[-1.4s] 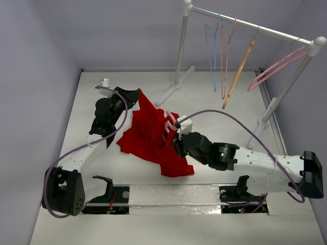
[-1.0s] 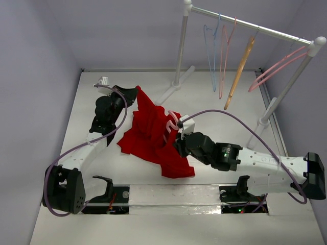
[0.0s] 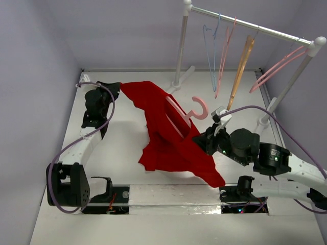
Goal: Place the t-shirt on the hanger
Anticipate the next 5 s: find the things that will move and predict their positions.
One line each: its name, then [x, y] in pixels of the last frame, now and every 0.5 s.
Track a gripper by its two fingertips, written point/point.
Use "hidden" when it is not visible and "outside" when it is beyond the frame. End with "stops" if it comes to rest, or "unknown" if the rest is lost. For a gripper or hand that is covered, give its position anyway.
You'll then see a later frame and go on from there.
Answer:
red t-shirt: [173, 134] [180, 138] [190, 155] [196, 159] [201, 149] [207, 136] [216, 121] [228, 98] [242, 87] [247, 81] [257, 81]
thick pink plastic hanger: [182, 116] [188, 115] [204, 130] [213, 130] [228, 117] [239, 99] [244, 86] [253, 64] [260, 54] [268, 48] [277, 45]
robot's left gripper: [117, 83]/[118, 83] [118, 88]/[123, 84] [147, 99]/[153, 99] [151, 102]/[156, 103] [147, 106]/[153, 108] [148, 109]/[153, 110] [150, 110]/[155, 112] [151, 110]/[156, 111] [152, 111]/[157, 113] [153, 114]/[158, 115] [152, 116]/[157, 116]
robot's right gripper: [193, 136]/[193, 136] [191, 137]/[191, 137] [212, 155]/[212, 155] [219, 148]/[219, 148] [228, 136]/[228, 136] [231, 122]/[231, 122] [237, 108]/[237, 108] [246, 87]/[246, 87] [253, 76]/[253, 76] [261, 69]/[261, 69] [271, 67]/[271, 67]

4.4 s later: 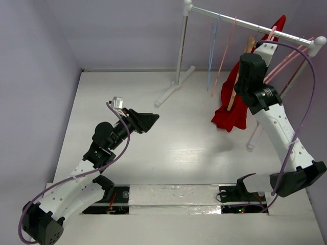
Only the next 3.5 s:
red t-shirt: [246, 81] [255, 81] [256, 81] [256, 81] [256, 79] [254, 83] [251, 91] [250, 90]
thick pink plastic hanger: [266, 48] [276, 46] [276, 48] [276, 48] [277, 46] [277, 49] [277, 53] [277, 54]
wooden hanger: [242, 69] [241, 68] [240, 68] [240, 67] [239, 65] stops
robot's left gripper: [153, 114]/[158, 115] [152, 116]/[157, 116] [152, 115]/[157, 116] [152, 114]/[157, 115] [152, 114]/[158, 115] [152, 114]/[158, 115] [143, 108]/[152, 110] [120, 103]/[136, 106]
robot's right gripper: [259, 70]/[259, 70] [270, 67]/[270, 67] [267, 70]/[267, 70] [266, 69]/[266, 69] [270, 66]/[270, 66] [267, 68]/[269, 69] [264, 67]/[283, 76] [273, 94]/[292, 93]

